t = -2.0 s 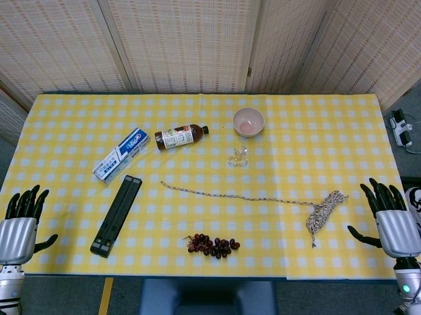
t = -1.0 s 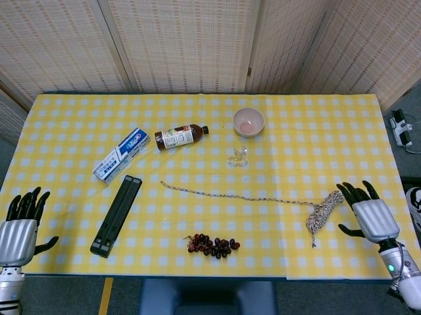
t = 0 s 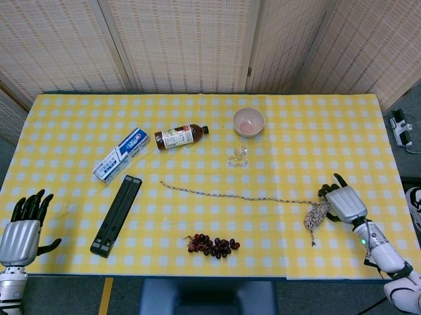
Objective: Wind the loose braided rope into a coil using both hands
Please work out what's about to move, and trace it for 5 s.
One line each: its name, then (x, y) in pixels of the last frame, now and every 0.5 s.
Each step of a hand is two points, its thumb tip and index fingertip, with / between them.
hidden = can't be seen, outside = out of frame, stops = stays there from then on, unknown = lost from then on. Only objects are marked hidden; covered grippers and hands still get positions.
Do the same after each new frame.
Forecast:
braided rope bundle: (308, 209) (300, 209) (285, 199) (280, 196) (282, 192) (284, 191) (284, 192) (285, 193) (281, 191) (263, 191) (232, 195)
left robot hand: (60, 239)/(53, 195) (70, 227)/(65, 184) (111, 204)/(118, 177) (153, 192)/(160, 175) (167, 188)/(174, 175) (172, 190)/(177, 181) (173, 189)/(176, 185) (173, 189)/(175, 187) (170, 185)/(172, 183) (163, 173)/(165, 170) (158, 159)/(159, 155)
right robot hand: (326, 213)/(320, 196) (323, 211)/(318, 199) (308, 198)/(303, 188) (303, 194)/(299, 183) (305, 190)/(302, 180) (306, 190)/(303, 179) (307, 191)/(303, 181) (307, 192)/(304, 182) (303, 191)/(300, 180) (283, 193)/(280, 181) (249, 199)/(246, 187)

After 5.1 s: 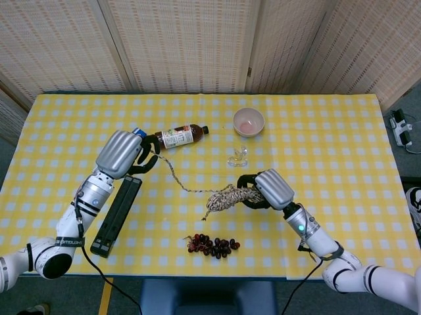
braided rope bundle: (226, 196) (201, 195) (190, 175) (203, 148) (225, 136) (229, 147) (221, 171) (207, 191) (192, 196) (192, 183) (201, 154)
left robot hand: (157, 156)/(158, 152) (177, 159)/(179, 155) (198, 181)/(202, 176) (186, 193)/(188, 190) (160, 193)/(162, 190) (141, 177)/(143, 173) (137, 163)/(139, 159) (151, 158)/(152, 154) (174, 162)/(176, 159) (186, 177)/(189, 173) (183, 193)/(185, 190)
right robot hand: (242, 200)/(239, 188) (214, 200)/(212, 188) (195, 184)/(196, 169) (207, 159)/(212, 143) (225, 144)/(234, 131) (231, 155)/(238, 139) (229, 179)/(230, 160) (220, 199)/(217, 179) (205, 204)/(203, 185) (199, 191)/(200, 173) (201, 164)/(206, 149)

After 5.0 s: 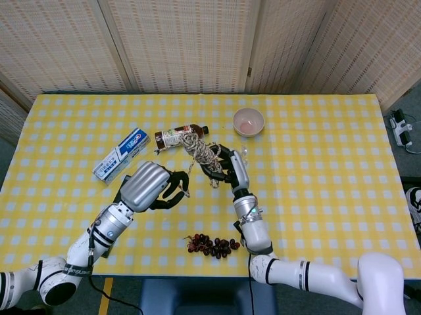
braided rope bundle: (201, 154) (206, 148) (205, 161) (199, 186) (193, 197) (181, 199) (175, 194) (179, 173) (181, 162) (187, 156) (193, 152)
left robot hand: (183, 193)/(185, 190) (178, 201)/(180, 198) (164, 188)/(166, 184) (153, 173)/(155, 170) (157, 166)/(159, 163) (166, 164)/(168, 160) (172, 170)/(175, 166) (170, 179)/(173, 175) (171, 182)/(173, 179) (168, 183)/(173, 173) (166, 185)/(176, 157)
right robot hand: (201, 164)/(206, 149) (203, 157)/(210, 142) (203, 170)/(209, 151) (209, 194)/(207, 172) (205, 203)/(201, 182) (193, 206)/(190, 186) (186, 201)/(185, 183) (186, 182)/(189, 165) (185, 172)/(192, 155) (190, 165)/(198, 148) (196, 160)/(203, 144)

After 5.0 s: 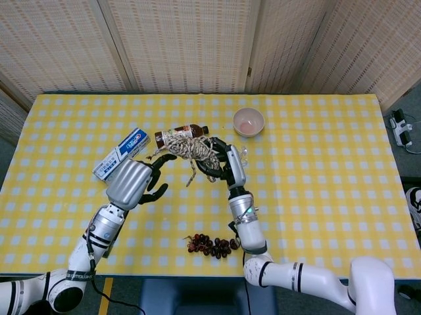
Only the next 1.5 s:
braided rope bundle: (193, 152) (212, 150) (227, 154) (237, 157)
left robot hand: (166, 185)/(176, 157) (133, 174)/(139, 144) (96, 173)/(97, 145) (73, 184)/(70, 156)
right robot hand: (196, 160)/(203, 144) (219, 160)/(224, 141) (235, 164)/(239, 144) (243, 167)/(247, 147)

